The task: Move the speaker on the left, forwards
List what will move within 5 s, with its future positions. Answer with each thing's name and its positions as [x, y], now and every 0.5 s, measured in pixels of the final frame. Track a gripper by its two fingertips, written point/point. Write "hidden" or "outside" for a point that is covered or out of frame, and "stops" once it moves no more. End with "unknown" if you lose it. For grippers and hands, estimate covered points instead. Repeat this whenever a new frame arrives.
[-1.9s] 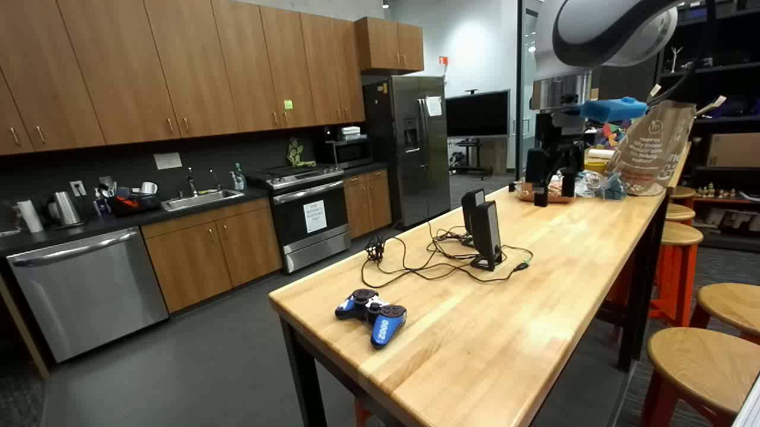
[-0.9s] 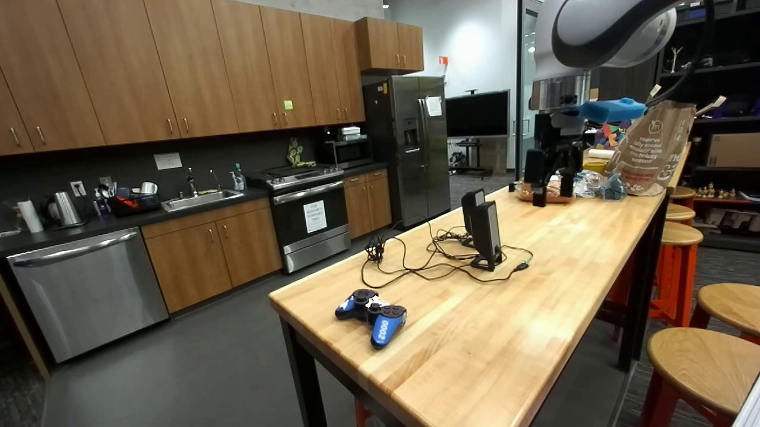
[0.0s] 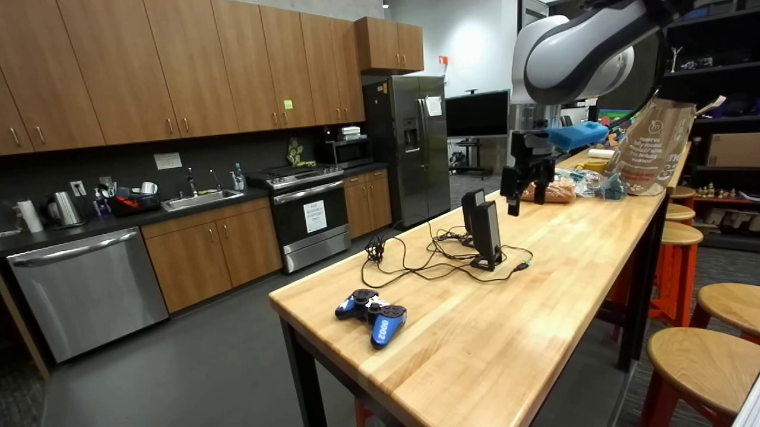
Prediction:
black desktop speaker: [487, 235] [487, 235] [487, 235] [487, 235] [487, 235] [487, 235] [486, 235] [478, 236] [468, 234] [461, 232] [458, 231]
gripper: [538, 205]/[514, 216] [524, 208]/[502, 220] [513, 210]/[492, 223] [505, 208]/[485, 221] [502, 207]/[482, 220] [497, 213]/[483, 223] [496, 213]/[482, 223] [488, 214]/[474, 223] [477, 212]/[463, 221] [462, 209]/[447, 217] [458, 208]/[443, 216]

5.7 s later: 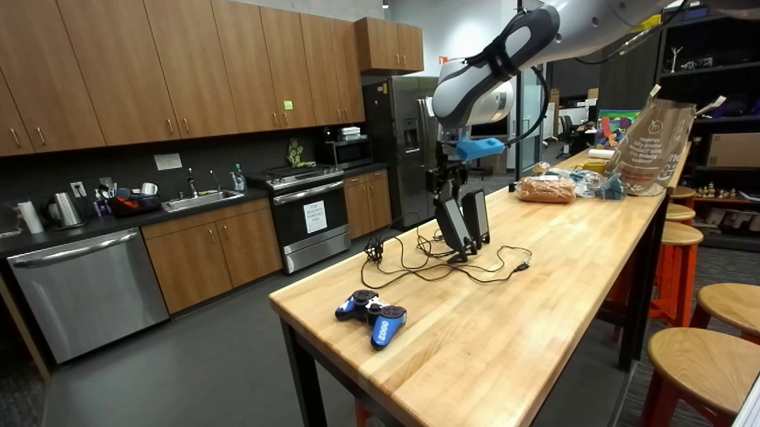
gripper: [454, 200]/[438, 206] [457, 199]/[440, 205] [466, 196]/[446, 203] [475, 196]/[453, 204] [485, 208]/[463, 217] [484, 219]/[464, 230] [482, 217]/[462, 227] [480, 210]/[459, 221] stops

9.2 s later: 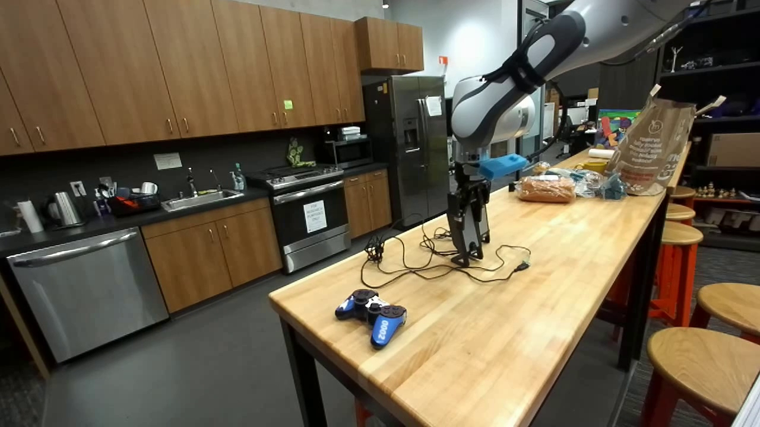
black desktop speaker: [464, 232] [460, 225] [456, 218] [450, 219] [443, 219] [435, 219] [428, 222] stops
gripper: [477, 222]/[462, 230] [475, 218]/[460, 225] [471, 206]/[455, 213] [468, 211]/[453, 217] [459, 211]/[444, 216] [447, 209]/[432, 214] [439, 211]/[424, 216] [439, 217]/[423, 223] [443, 213]/[422, 220] [453, 203]/[432, 211] [474, 198]/[453, 206]

